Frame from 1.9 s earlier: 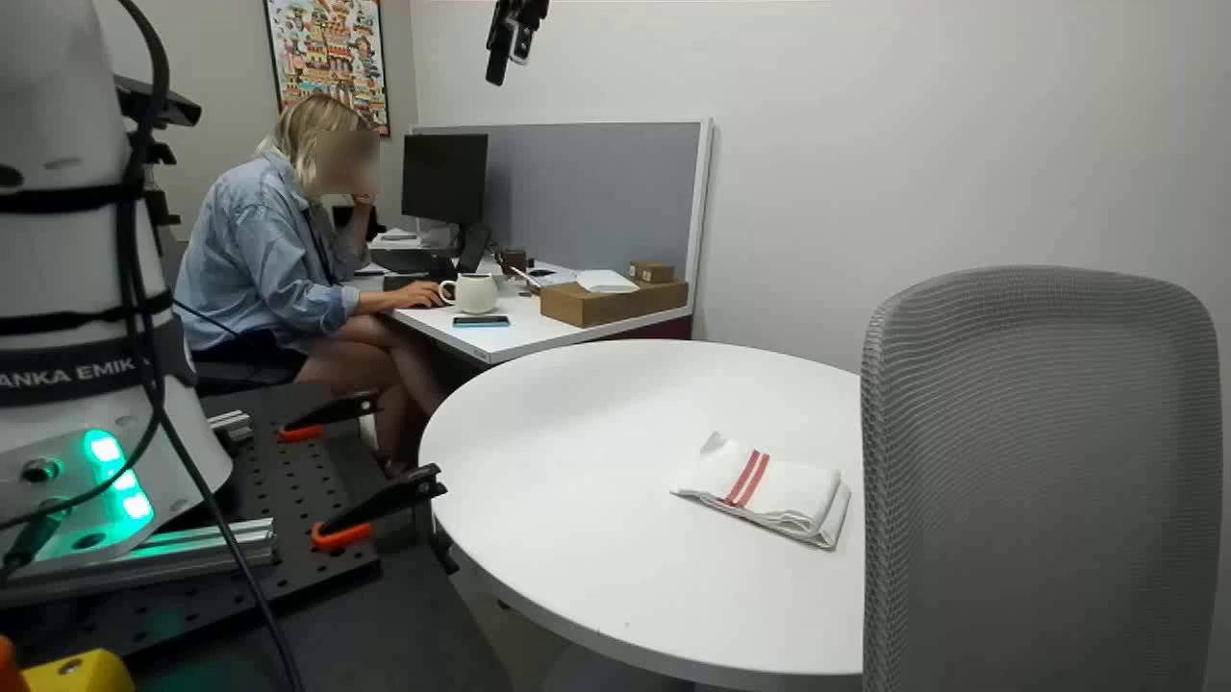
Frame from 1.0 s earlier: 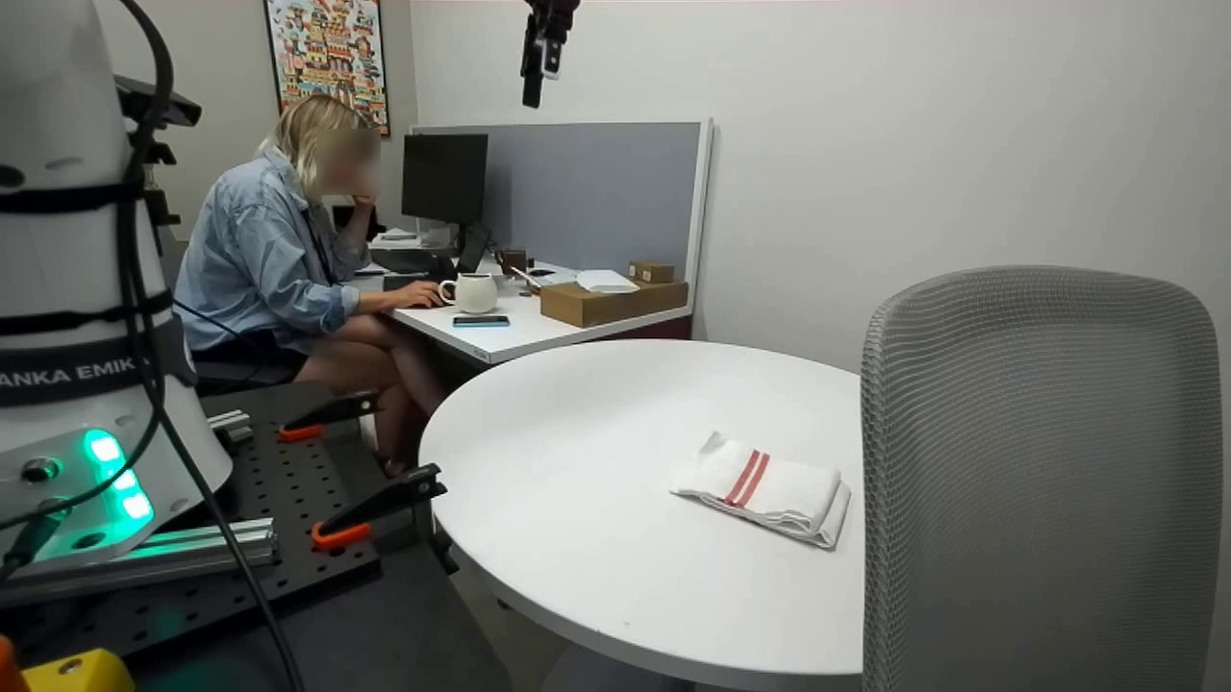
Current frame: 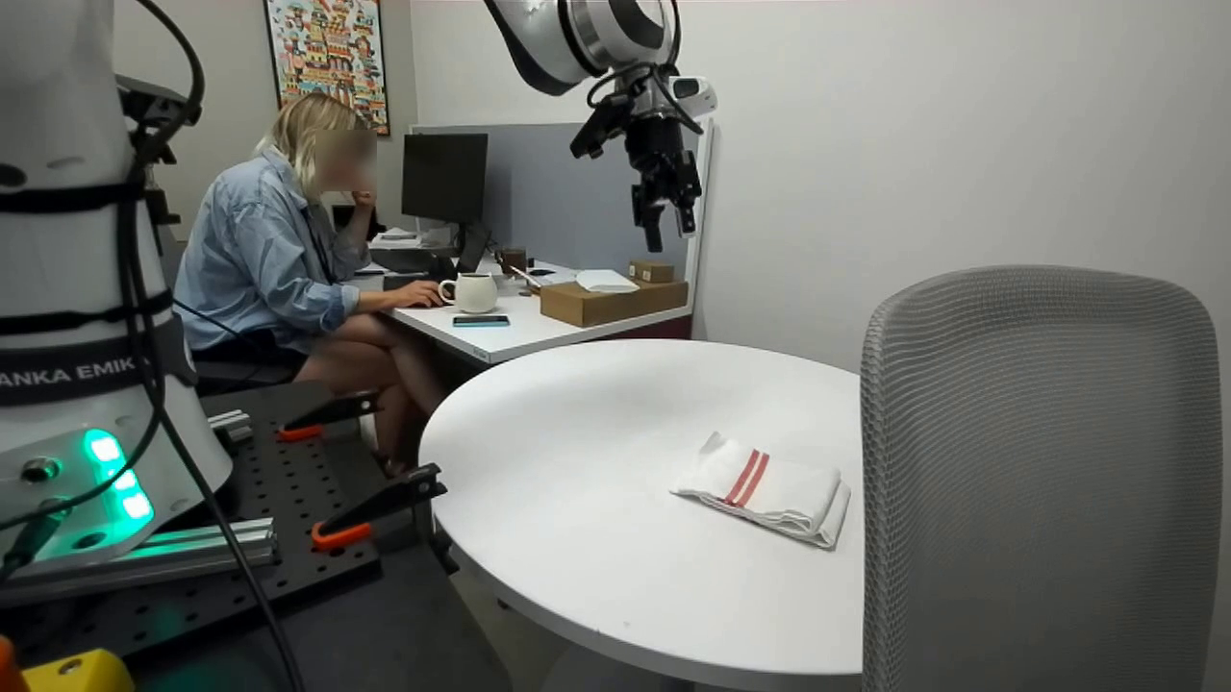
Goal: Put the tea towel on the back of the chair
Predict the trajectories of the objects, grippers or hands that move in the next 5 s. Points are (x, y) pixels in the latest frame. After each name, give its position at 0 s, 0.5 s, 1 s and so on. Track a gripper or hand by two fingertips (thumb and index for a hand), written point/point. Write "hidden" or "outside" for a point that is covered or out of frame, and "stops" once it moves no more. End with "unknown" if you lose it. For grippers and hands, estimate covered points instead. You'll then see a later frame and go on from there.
white tea towel with red stripes: (764, 490) (764, 490) (764, 490) (764, 490) (764, 490) (764, 490) (764, 490) (764, 487) (767, 474) (770, 460) (765, 422)
gripper: (689, 237)/(659, 252) (697, 297)/(668, 304) (708, 338)/(678, 342) (719, 376)/(688, 378) (725, 406)/(696, 404) (725, 421)/(697, 418) (729, 433)/(702, 428) (727, 441)/(709, 438) (723, 437)/(722, 437) (732, 418)/(732, 418) (773, 295)/(772, 295)

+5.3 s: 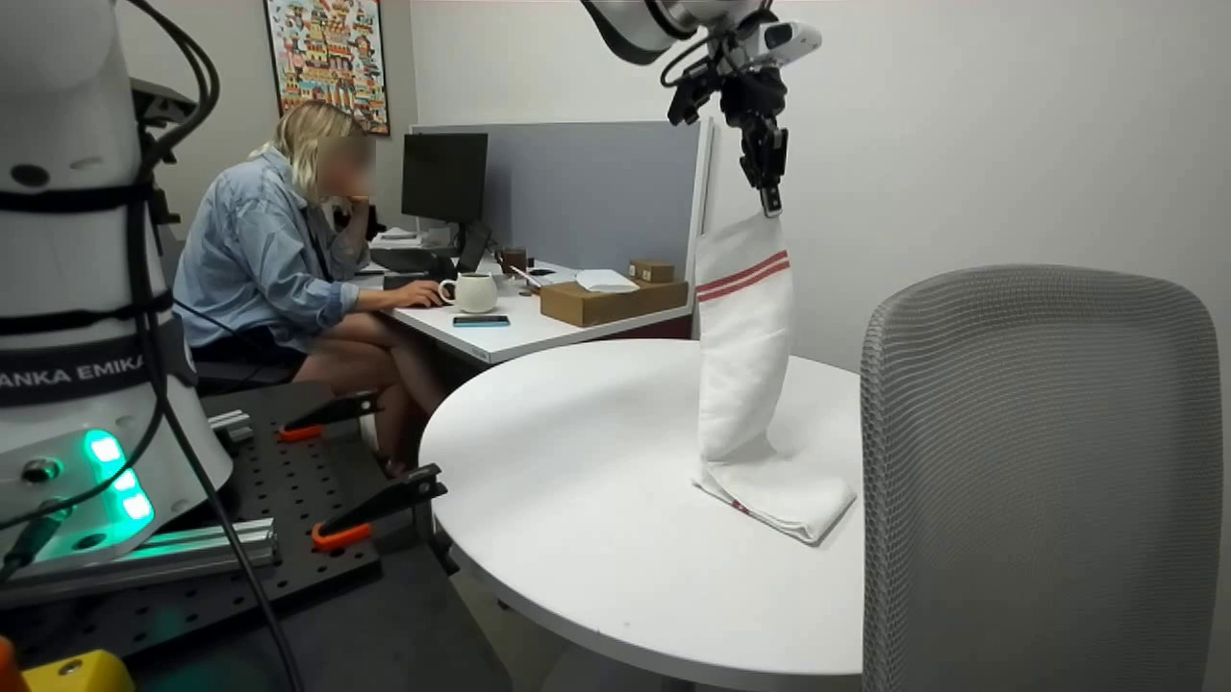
white tea towel with red stripes: (756, 383) (785, 301) (821, 198) (849, 213) (876, 228) (889, 229) (902, 213) (932, 226) (972, 244) (1024, 232) (1050, 269)
human hand on the left: (346, 200)/(346, 192) (347, 201)/(347, 193) (362, 211)/(358, 204) (350, 203)/(350, 194) (338, 195)/(342, 185) (321, 190)/(327, 180) (315, 188)/(321, 179) (316, 193)/(318, 185) (320, 200)/(315, 192) (334, 200)/(327, 192) (348, 198)/(343, 190)
gripper: (776, 217)/(776, 217) (800, 76)/(798, 77) outside outside outside outside outside outside outside outside outside

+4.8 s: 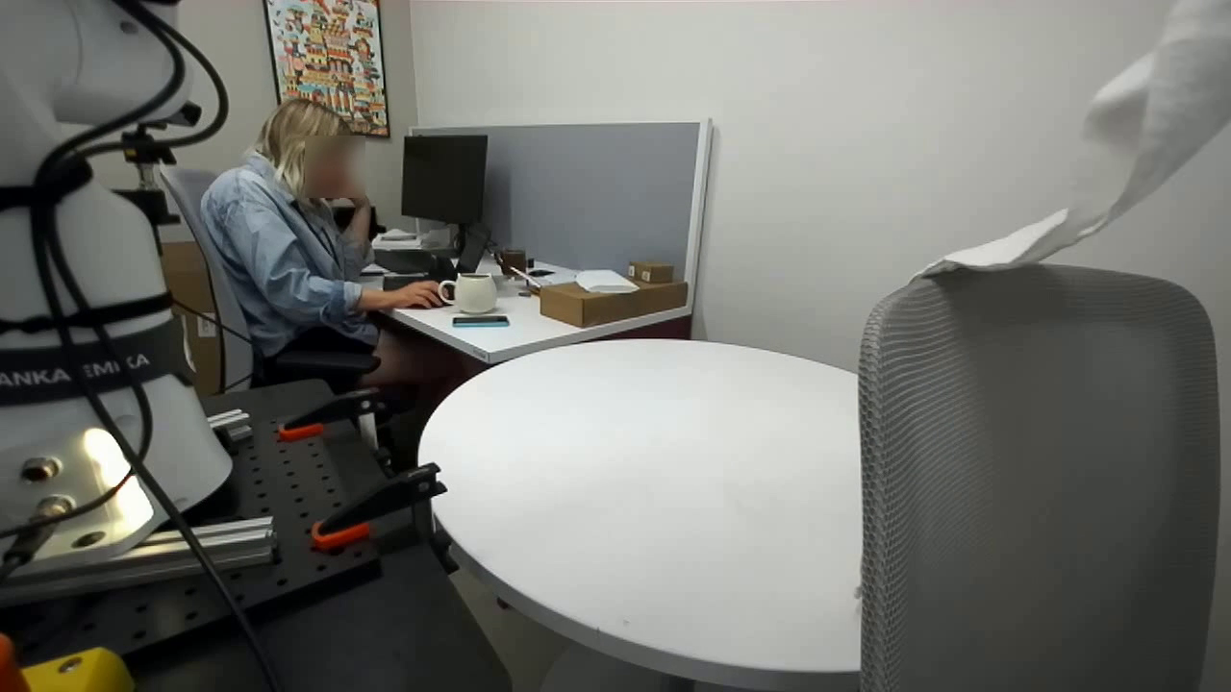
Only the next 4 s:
white tea towel with red stripes: (1060, 225) (1035, 336) (1009, 447) (1006, 461) stops
gripper: outside outside outside outside outside (832, 29)/(802, 52) (790, 73)/(753, 93) (819, 58)/(784, 82) (827, 72)/(797, 94)

